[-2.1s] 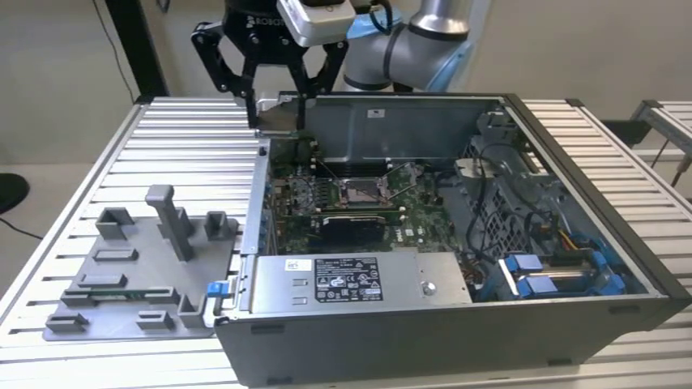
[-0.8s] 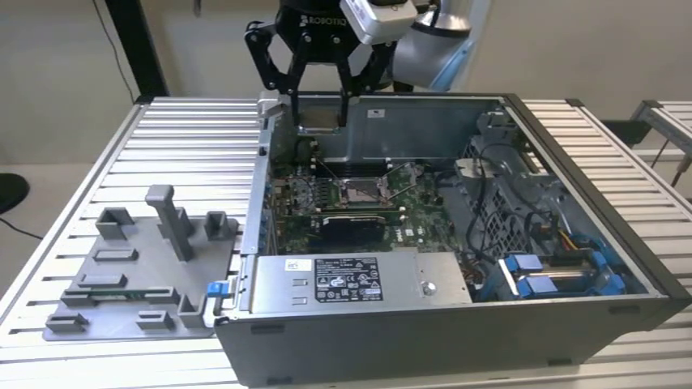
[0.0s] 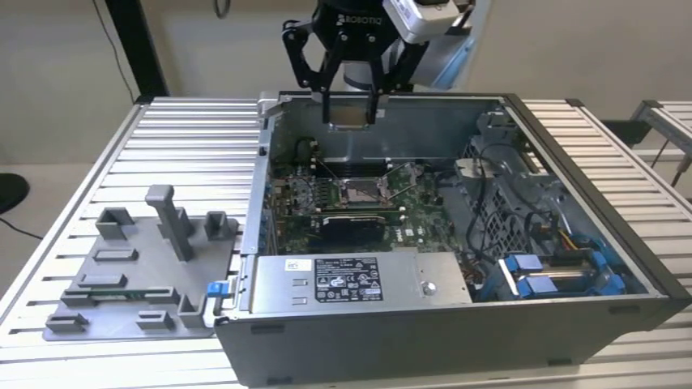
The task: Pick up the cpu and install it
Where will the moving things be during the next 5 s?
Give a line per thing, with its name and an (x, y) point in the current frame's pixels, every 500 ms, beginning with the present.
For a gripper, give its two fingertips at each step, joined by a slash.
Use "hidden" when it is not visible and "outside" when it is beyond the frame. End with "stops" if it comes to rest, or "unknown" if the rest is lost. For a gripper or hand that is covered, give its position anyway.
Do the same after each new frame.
square CPU chip: (348, 119) (362, 117) (370, 117) (369, 112) (368, 107) (366, 102) (364, 97) (362, 92) stops
gripper: (350, 122)/(350, 122) (366, 121)/(366, 121) (370, 120)/(370, 120) (369, 117)/(369, 117) (366, 108)/(366, 108) (364, 98)/(364, 98) (362, 92)/(362, 92) stops

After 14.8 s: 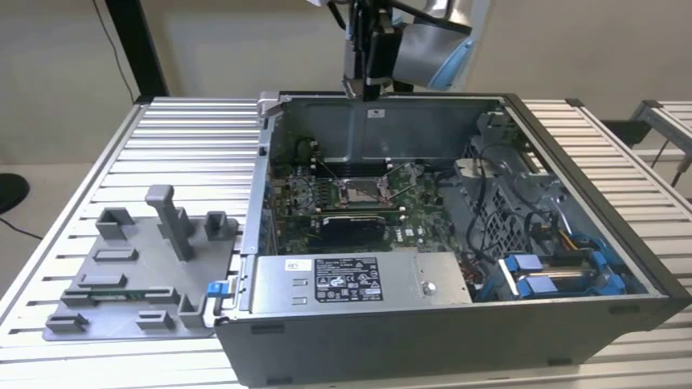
square CPU chip: (362, 90) (363, 90) (363, 91) (363, 92) (364, 93) (364, 95) (366, 99) (368, 105) (371, 110) (372, 115) (371, 120)
gripper: (366, 92)/(366, 92) (366, 93)/(366, 93) (366, 95)/(366, 95) (366, 95)/(366, 95) (365, 97)/(365, 97) (365, 99)/(365, 99) (367, 103)/(367, 103) (369, 108)/(369, 108) (370, 114)/(370, 114) (370, 119)/(370, 119) (369, 124)/(369, 124)

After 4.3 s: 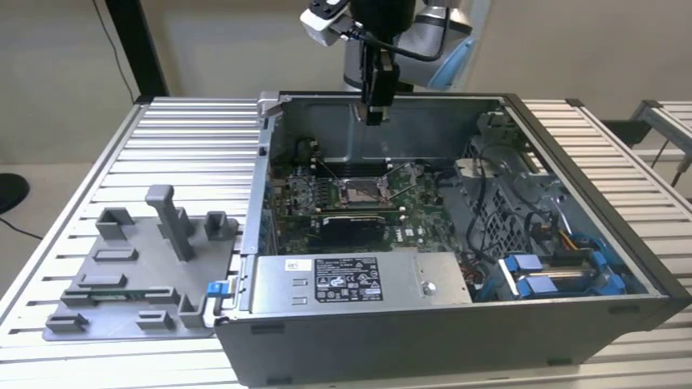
square CPU chip: (372, 113) (371, 118) (370, 123) (370, 128) (369, 133) (369, 136) (368, 139) (368, 142) (368, 145) (367, 148) (367, 150)
gripper: (370, 117)/(370, 117) (369, 122)/(369, 122) (369, 127)/(369, 127) (368, 132)/(368, 132) (367, 136)/(367, 136) (366, 139)/(366, 139) (365, 142)/(365, 142) (364, 144)/(364, 144) (365, 148)/(365, 148) stops

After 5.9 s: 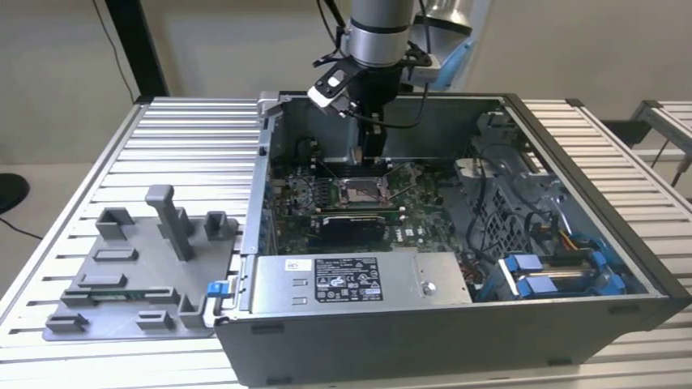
square CPU chip: (367, 156) (366, 159) (366, 162) (366, 166) (366, 169) (367, 171) (367, 174) (368, 176) (368, 179) stops
gripper: (363, 158)/(363, 158) (363, 161)/(363, 161) (362, 165)/(362, 165) (361, 168)/(361, 168) (364, 171)/(364, 171) (365, 174)/(365, 174) (365, 178)/(365, 178) (364, 181)/(364, 181) stops

